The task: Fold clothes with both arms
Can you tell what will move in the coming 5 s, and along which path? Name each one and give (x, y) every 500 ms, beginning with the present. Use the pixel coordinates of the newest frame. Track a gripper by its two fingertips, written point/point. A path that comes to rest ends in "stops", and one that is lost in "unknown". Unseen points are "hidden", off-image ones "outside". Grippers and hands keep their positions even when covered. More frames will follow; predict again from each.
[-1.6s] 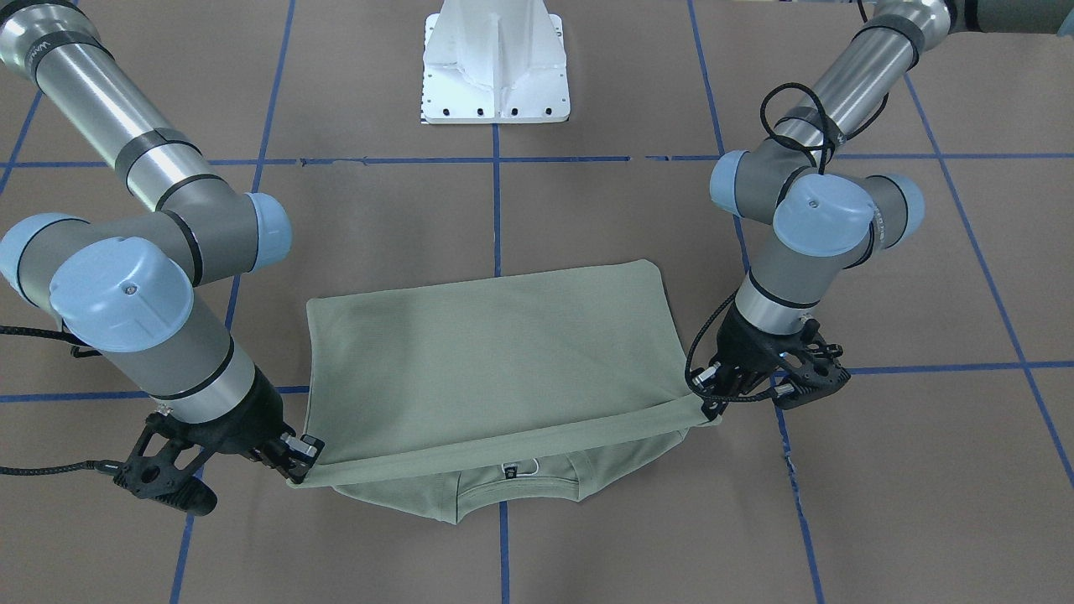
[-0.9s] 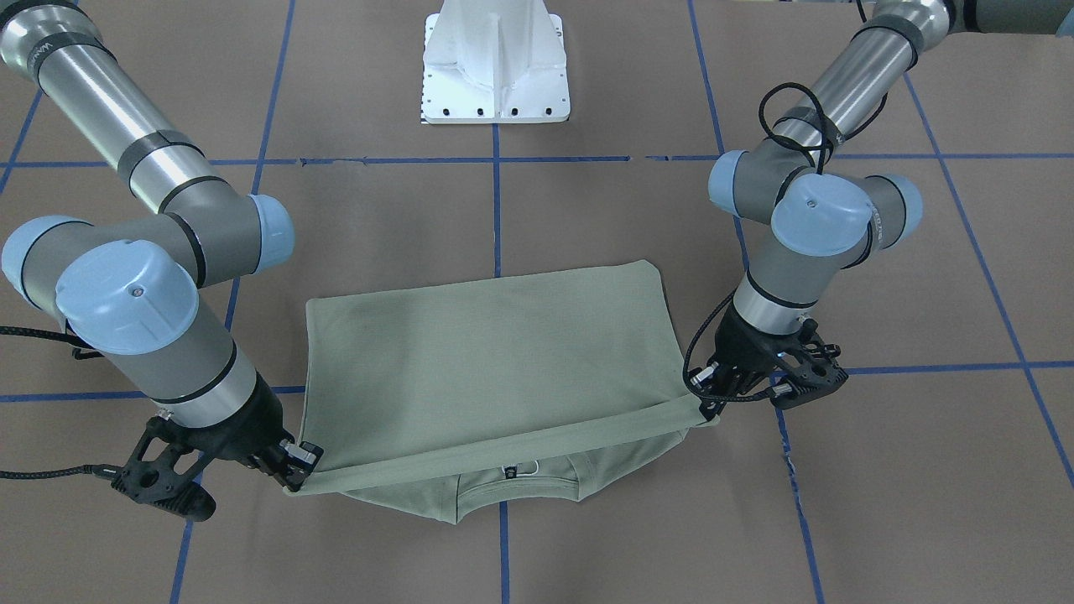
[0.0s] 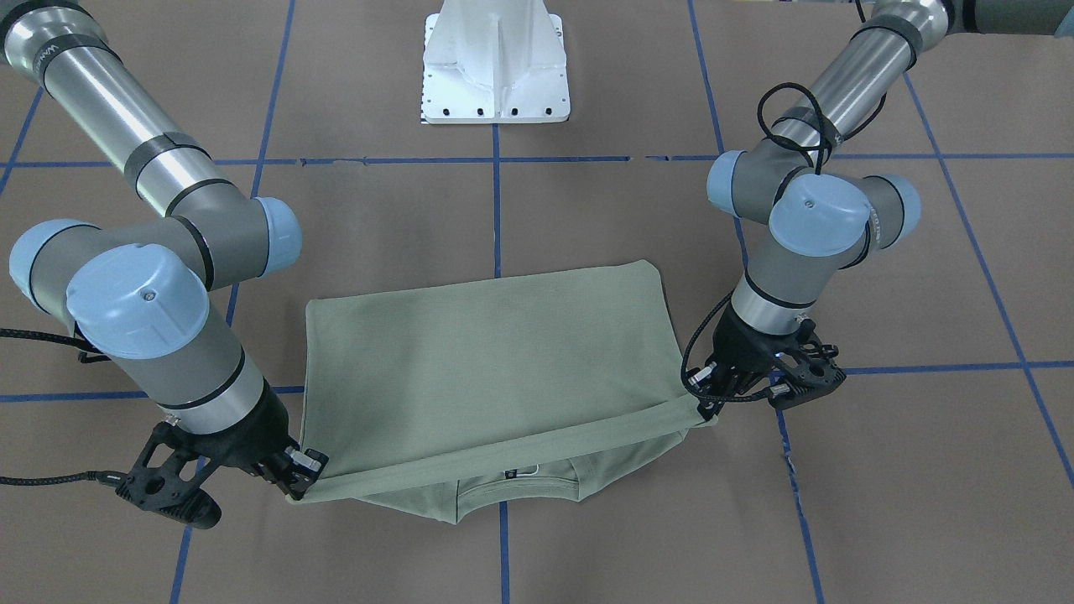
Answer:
sage green shirt: (495, 389) (496, 389) (496, 389) (497, 389) (497, 389) (497, 389) (497, 389) (464, 366) (431, 342) (398, 316) (367, 272)
robot's left gripper: (705, 414)/(704, 415) (701, 414)/(700, 415) (701, 414)/(696, 415) (721, 405)/(680, 418) (724, 401)/(675, 416) (725, 403)/(676, 418) (726, 403)/(677, 418) (724, 403)/(676, 418) (721, 401)/(672, 416) (711, 395)/(662, 410) (694, 386)/(645, 398)
robot's right gripper: (301, 491)/(299, 490) (312, 482)/(309, 481) (339, 471)/(319, 465) (356, 462)/(293, 448) (345, 365)/(287, 361) (345, 324)/(290, 322) (357, 316)/(310, 315) (337, 318)/(332, 318) (314, 294)/(311, 294) (276, 203)/(273, 203) (274, 128)/(270, 129)

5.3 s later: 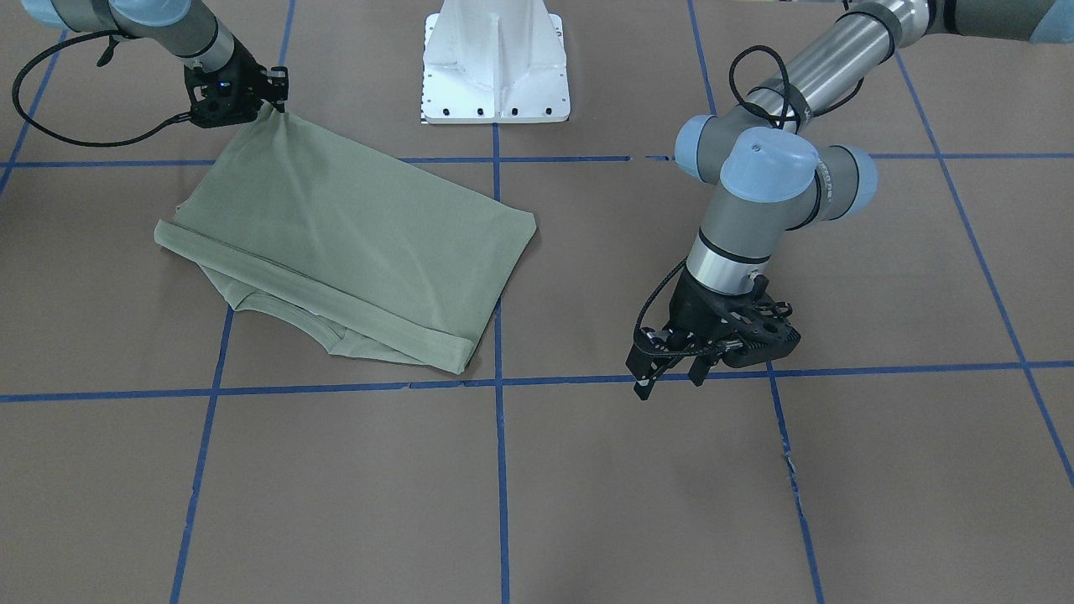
sage green shirt: (347, 245) (347, 245) (347, 245) (347, 245) (347, 245) (347, 245) (355, 249) (383, 266) (412, 283) (459, 321) (481, 353)
robot's left gripper: (691, 383)/(641, 395) (652, 347)/(601, 355) (566, 249)/(521, 257) (532, 209)/(494, 223) (530, 208)/(496, 225) (526, 210)/(496, 226) (509, 220)/(508, 220) (526, 246)/(525, 246) (574, 305)/(573, 305) (615, 368)/(614, 369) (618, 453)/(617, 454)
robot's right gripper: (282, 109)/(269, 111) (293, 109)/(245, 117) (287, 144)/(234, 153) (286, 157)/(233, 169) (292, 158)/(239, 170) (292, 156)/(239, 169) (290, 157)/(237, 169) (286, 159)/(233, 172) (281, 163)/(228, 175) stops

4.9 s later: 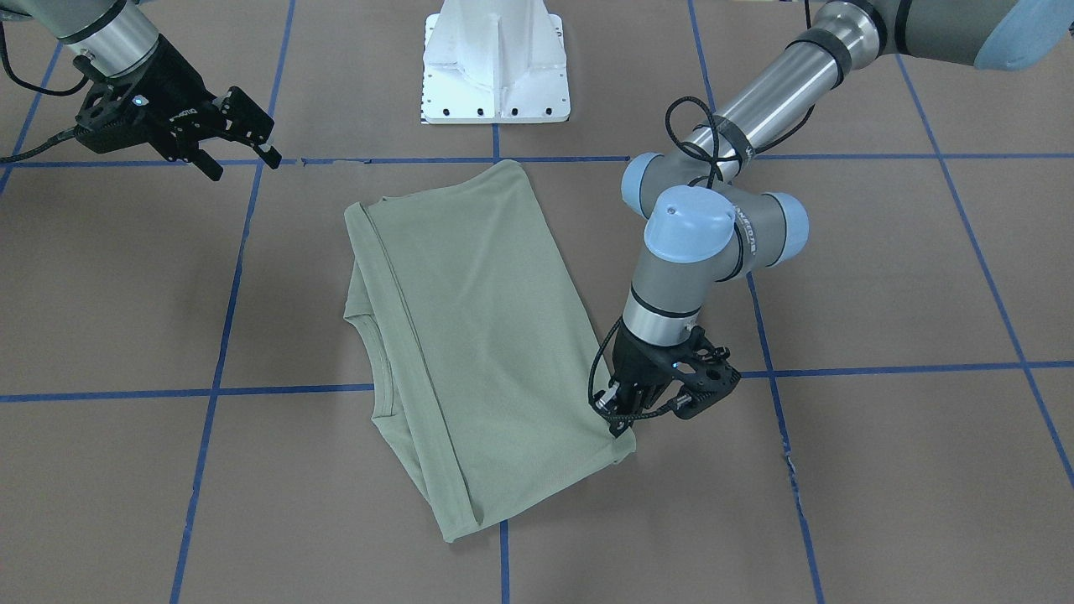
sage green shirt: (480, 349) (486, 367) (492, 385) (497, 401) stops
robot's left gripper: (618, 435)/(617, 436) (594, 505)/(593, 506) (603, 537)/(586, 543) (619, 517)/(557, 532) (636, 455)/(575, 463) (680, 391)/(623, 393) (694, 337)/(636, 337) (693, 331)/(635, 330) stops
robot's right gripper: (277, 166)/(224, 178) (278, 164)/(224, 176) (276, 164)/(223, 176) (276, 166)/(222, 178) (310, 192)/(256, 203) (372, 226)/(311, 235) (428, 255)/(369, 264) (437, 259)/(380, 269) (424, 251)/(369, 262) stops

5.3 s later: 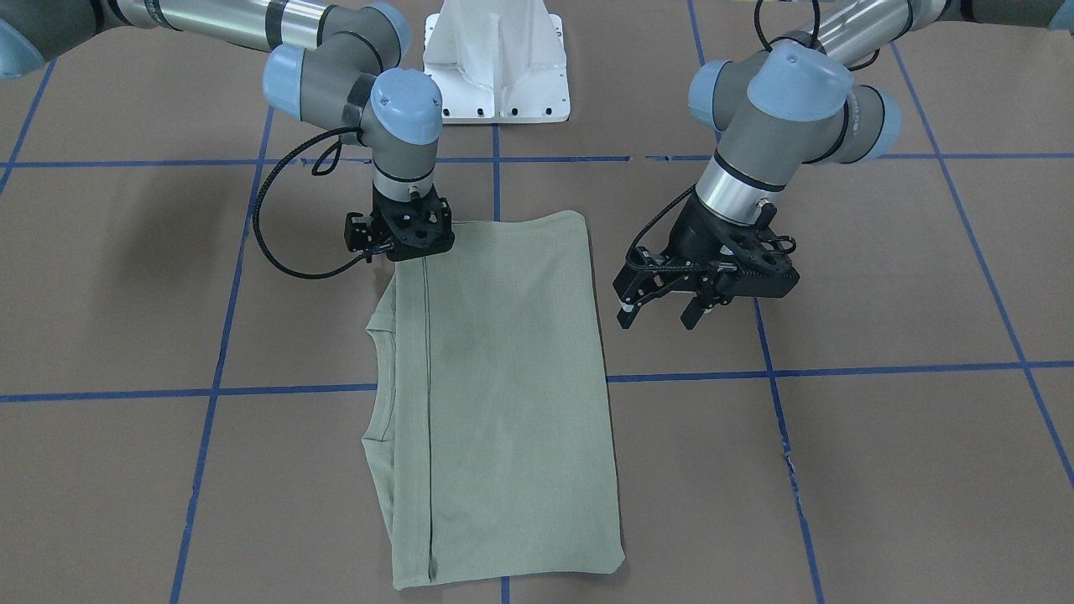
robot's left gripper: (682, 327)/(623, 325) (680, 325)/(621, 324) (671, 320)/(613, 319) (662, 316)/(605, 315) (663, 316)/(605, 315) (666, 318)/(609, 317) (665, 318)/(608, 317) (662, 317)/(605, 316) (661, 317)/(604, 315) (659, 316)/(602, 314) (656, 311)/(598, 308)
robot's right gripper: (425, 248)/(371, 259) (417, 252)/(363, 263) (397, 260)/(341, 270) (360, 259)/(302, 270) (383, 264)/(323, 277) (419, 294)/(360, 307) (415, 320)/(357, 334) (405, 324)/(347, 337) (380, 335)/(320, 349) (334, 343)/(271, 359) (376, 350)/(311, 370)

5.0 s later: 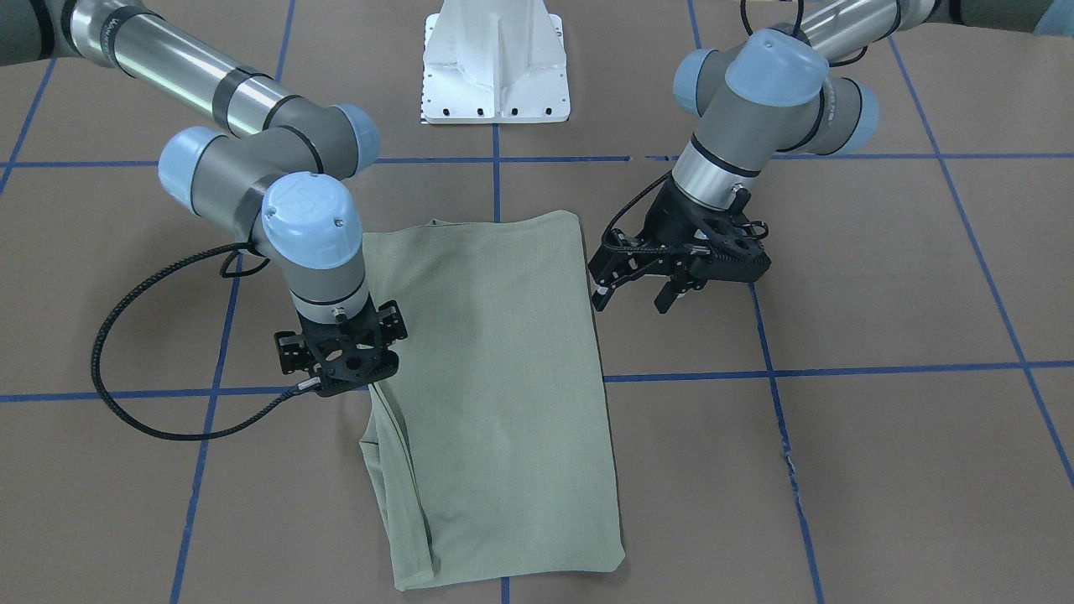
robot's right gripper: (379, 352)/(314, 372) (409, 395)/(346, 417) (406, 411)/(344, 432) (406, 415)/(343, 436) (397, 420)/(333, 440) (384, 428)/(320, 449) (380, 439)/(314, 460) (383, 453)/(316, 474) (390, 470)/(323, 491) (392, 486)/(324, 508) (362, 507)/(290, 528)

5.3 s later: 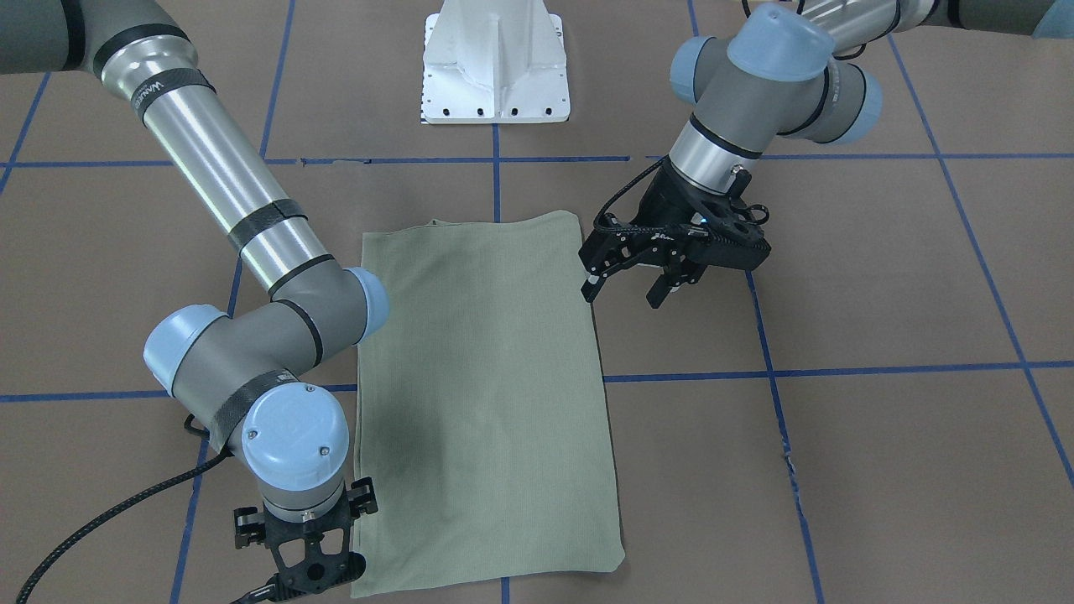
robot's left gripper: (648, 305)/(588, 299) (631, 283)/(574, 279) (598, 235)/(553, 243) (590, 213)/(549, 231) (591, 213)/(551, 233) (582, 219)/(546, 238) (572, 227)/(551, 237) (569, 227)/(552, 235) (562, 229)/(560, 230) stops
robot's right gripper: (348, 518)/(274, 538) (367, 494)/(291, 516) (367, 406)/(297, 426) (386, 337)/(321, 354) (390, 329)/(326, 346) (387, 331)/(324, 347) (386, 334)/(322, 349) (384, 334)/(321, 350) (388, 333)/(326, 349) (425, 296)/(368, 300) (429, 253)/(377, 240)

